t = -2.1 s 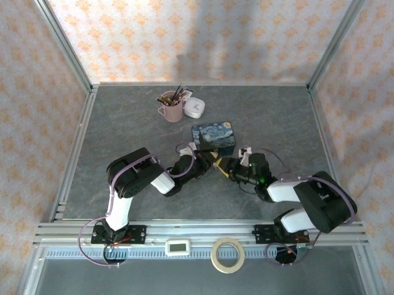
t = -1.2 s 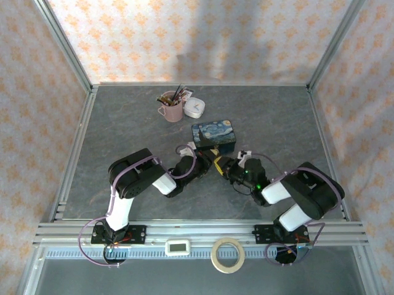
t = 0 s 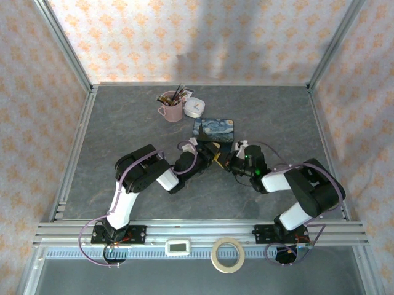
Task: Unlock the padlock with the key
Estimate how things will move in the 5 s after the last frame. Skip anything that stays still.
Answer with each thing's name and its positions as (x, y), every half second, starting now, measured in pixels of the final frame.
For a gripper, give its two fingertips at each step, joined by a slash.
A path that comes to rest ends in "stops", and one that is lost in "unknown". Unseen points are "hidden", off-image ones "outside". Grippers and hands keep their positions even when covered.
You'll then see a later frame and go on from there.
robot's right gripper: (215, 158)/(215, 158) (217, 157)/(217, 157) (218, 158)/(218, 158) (218, 158)/(218, 158) (218, 158)/(218, 158) (221, 155)/(221, 157) (220, 156)/(220, 156) (221, 156)/(221, 156) (222, 153)/(222, 154) (224, 148)/(226, 152) (222, 155)/(225, 158)

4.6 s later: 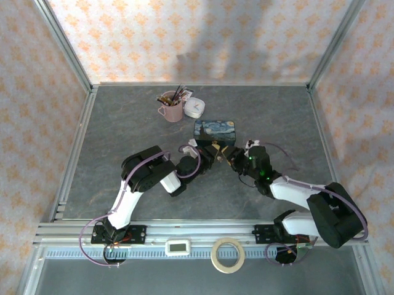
small black padlock: (217, 151) hidden hidden hidden hidden (216, 149) (214, 157) (213, 161) hidden hidden hidden
small silver keys: (219, 159) hidden hidden hidden hidden (218, 158) (216, 166) (217, 170) hidden hidden hidden
robot's left gripper: (218, 147)/(218, 146) (218, 147)/(218, 147) (218, 148)/(218, 147) (217, 147)/(217, 147) (219, 140)/(220, 139) (217, 144)/(218, 144) (216, 154)/(216, 154) (201, 162)/(205, 156) (179, 156)/(182, 148) (178, 152)/(180, 145) (177, 153)/(180, 145)
robot's right gripper: (223, 150)/(226, 154) (222, 155)/(224, 158) (218, 157)/(219, 158) (218, 157)/(218, 157) (221, 150)/(221, 150) (221, 149)/(222, 154) (235, 142)/(242, 146) (221, 148)/(232, 150) (201, 163)/(211, 161) (209, 163)/(216, 162) (213, 162)/(214, 162)

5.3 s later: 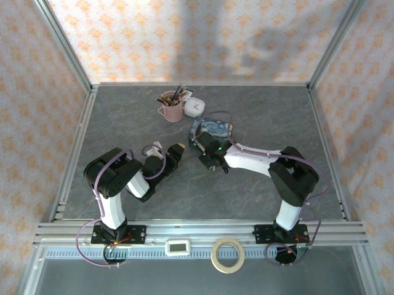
blue Starry Night tin box: (211, 135) (209, 135) (205, 135) stops
small black padlock: hidden hidden hidden hidden hidden hidden (202, 165) (203, 176) stops
small silver keys: (212, 168) hidden hidden hidden hidden hidden hidden hidden (209, 186) stops
robot's left gripper: (181, 153)/(184, 146) (186, 154)/(188, 147) (187, 153)/(189, 147) (188, 149)/(190, 143) (193, 144)/(194, 142) (190, 153)/(193, 146) (171, 144)/(176, 136) (136, 137)/(147, 125) (105, 131)/(122, 118) (101, 136)/(121, 125) (110, 143)/(131, 137)
robot's right gripper: (210, 155)/(211, 154) (207, 154)/(208, 153) (204, 155)/(204, 154) (199, 154)/(199, 153) (198, 154)/(198, 153) (197, 154)/(198, 153) (203, 175)/(203, 174) (198, 179)/(203, 175) (226, 132)/(236, 130) (266, 130)/(277, 133) (267, 136)/(287, 141)

